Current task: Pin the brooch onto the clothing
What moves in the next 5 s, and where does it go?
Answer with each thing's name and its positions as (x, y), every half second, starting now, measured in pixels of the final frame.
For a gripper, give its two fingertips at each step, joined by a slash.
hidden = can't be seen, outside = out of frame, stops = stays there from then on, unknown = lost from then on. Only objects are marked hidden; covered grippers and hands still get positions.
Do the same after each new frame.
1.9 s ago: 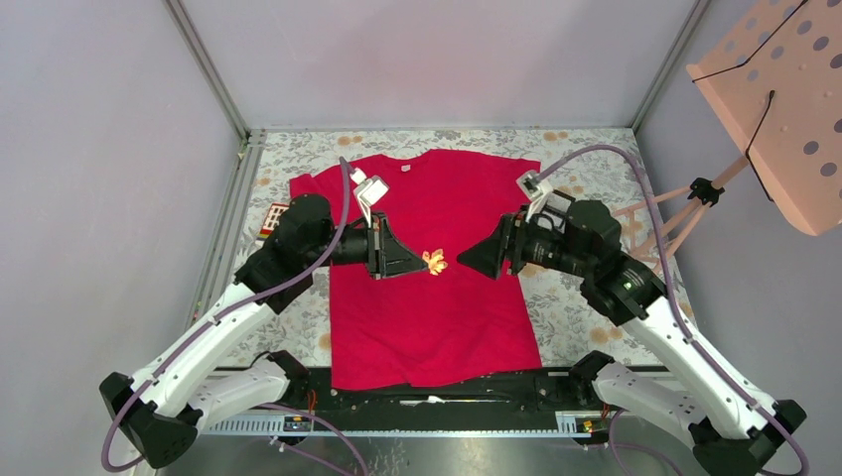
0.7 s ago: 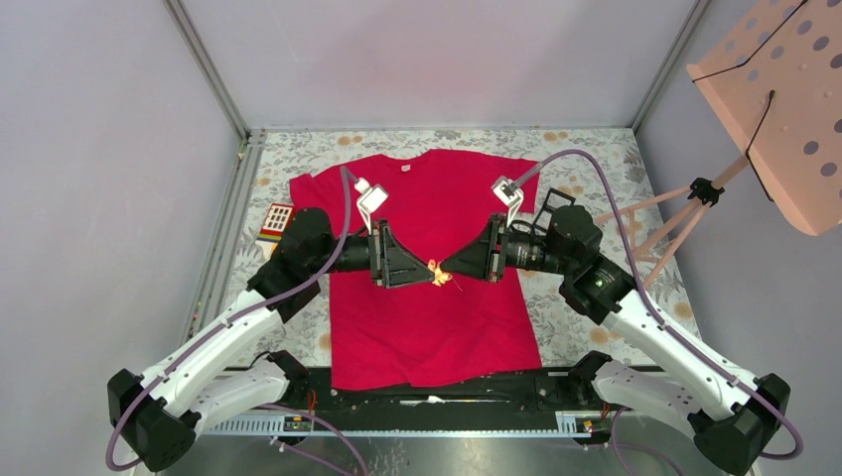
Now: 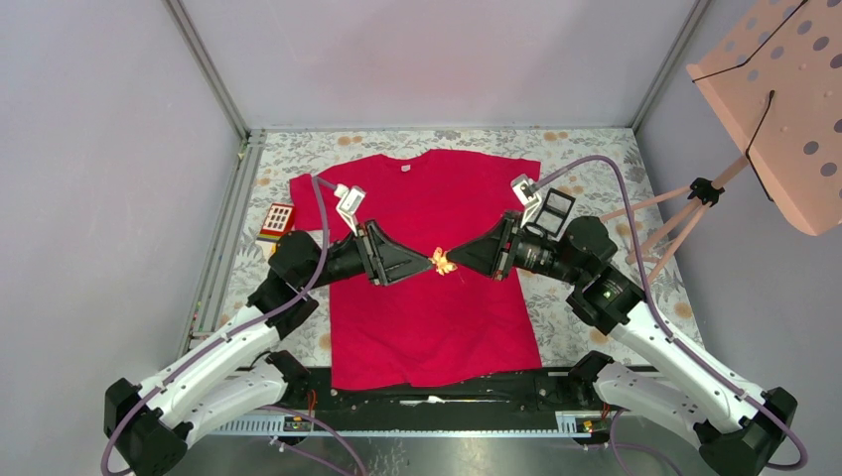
gold brooch: (442, 262) (445, 262) (438, 254) (409, 221) (372, 192) (353, 184) (350, 186) (351, 192) stops
robot's left gripper: (431, 258)/(433, 262) (442, 260)/(443, 261) (439, 256)/(439, 256) (407, 221)/(408, 221) (373, 194)/(374, 193) (349, 186)/(349, 185) (348, 188)/(348, 188) (349, 194)/(350, 194) stops
robot's right gripper: (448, 252)/(448, 252) (448, 252)/(448, 252) (449, 253)/(457, 246) (464, 224)/(490, 224) (433, 217)/(454, 217) (389, 222)/(410, 222) (387, 249)/(407, 246) (392, 260)/(413, 255) (376, 232)/(401, 227) (387, 228)/(404, 224) (388, 231)/(399, 228)

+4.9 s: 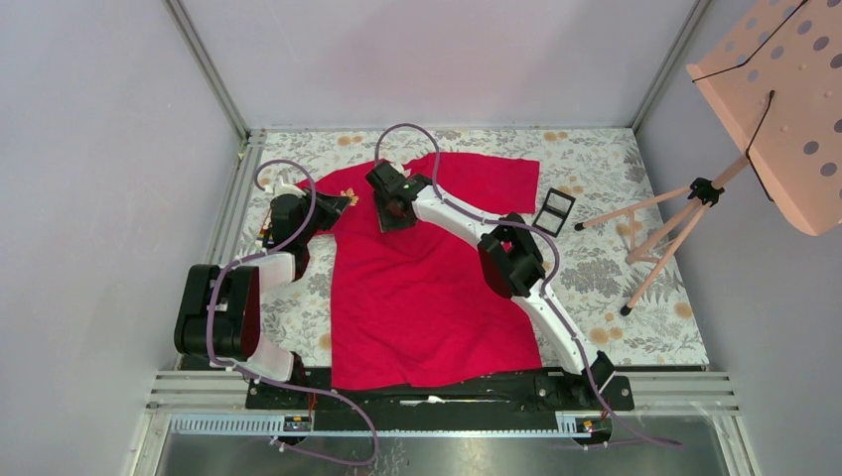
gold brooch: (349, 197) (350, 197) (350, 199) (350, 205) (354, 205) (363, 205) (364, 205) stops
robot's left gripper: (347, 199)/(348, 198) (348, 199)/(348, 198) (348, 201)/(348, 200) (348, 205)/(349, 205) (352, 205)/(353, 205) (362, 206)/(362, 205) (363, 207)/(363, 207) stops
robot's right gripper: (387, 231)/(400, 228) (390, 230)/(397, 228) (390, 233)/(394, 231) (393, 231)/(393, 231) (396, 223)/(396, 223) (390, 219)/(390, 219) (391, 217)/(391, 217) (389, 214)/(389, 214) stops

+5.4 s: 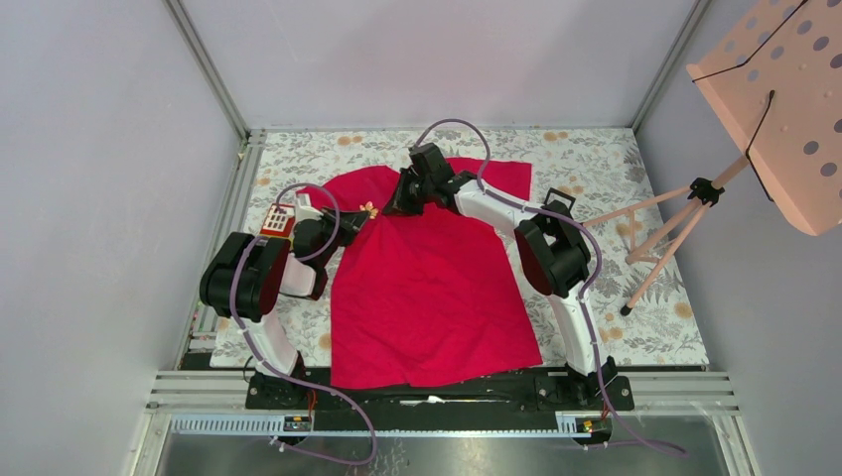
gold brooch: (368, 210) (373, 212) (375, 214) (378, 216) (380, 218) (381, 217) (382, 217) (383, 218) stops
robot's left gripper: (368, 212)/(368, 212) (374, 216)/(375, 215) (376, 217)/(377, 217) (378, 219)/(378, 219) (379, 219)/(379, 219) (379, 220)/(380, 219) (381, 219)/(381, 218) (382, 220)/(383, 219) (386, 220)/(386, 220) stops
robot's right gripper: (384, 213)/(384, 213) (381, 210)/(381, 210) (384, 212)/(384, 212) (389, 214)/(395, 214) (396, 210)/(411, 210) (397, 222)/(410, 223) (392, 223)/(403, 223) (395, 224)/(395, 224) (391, 223)/(391, 223) (392, 223)/(392, 223) (406, 211)/(422, 211)

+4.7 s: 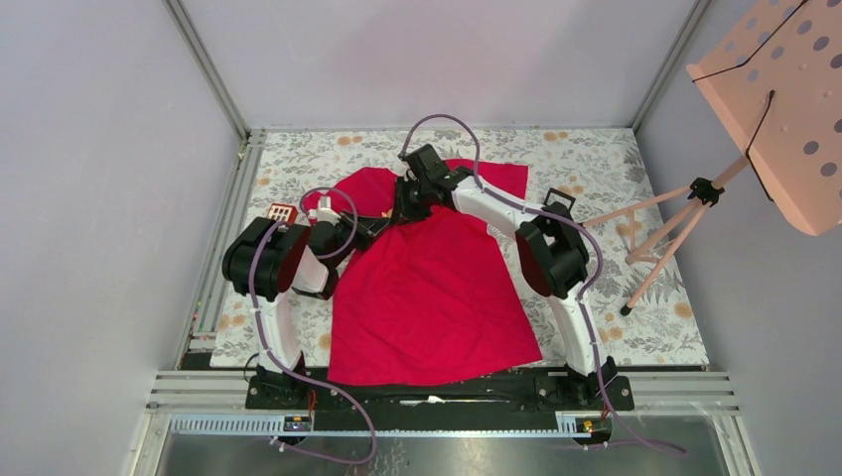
robot's right gripper: (392, 223)/(398, 223) (421, 210)/(438, 210) (421, 227)/(437, 229) (413, 225)/(427, 227) (410, 225)/(424, 228) (408, 219)/(422, 223) (407, 218)/(416, 221) (405, 215)/(415, 218) (405, 216)/(415, 219) (405, 215)/(419, 221) (400, 209)/(413, 216)

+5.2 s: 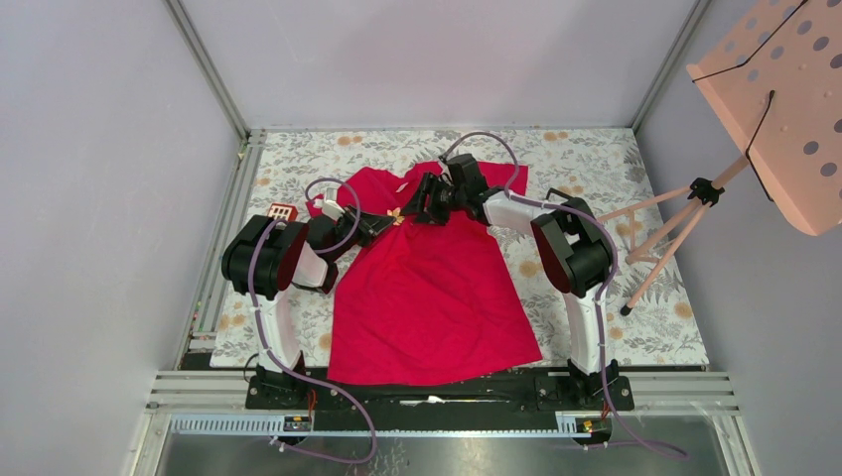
robot's right gripper: (402, 213)/(415, 220) (402, 217)/(415, 224) (402, 218)/(412, 225) (402, 218)/(412, 225) (402, 214)/(412, 221) (400, 208)/(410, 215) (396, 204)/(406, 211) (404, 209)/(415, 216) (427, 229)/(440, 234) (418, 232)/(429, 236) (414, 231)/(424, 236)

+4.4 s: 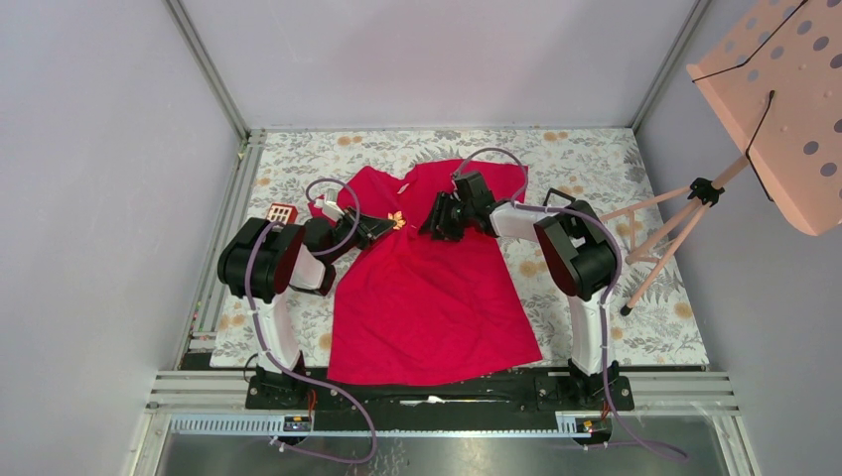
robot's right gripper: (420, 232)/(431, 237) (414, 231)/(424, 236) (413, 229)/(423, 234) (411, 225)/(420, 230) (410, 224)/(419, 229) (409, 224)/(418, 229) (406, 224)/(414, 229) stops

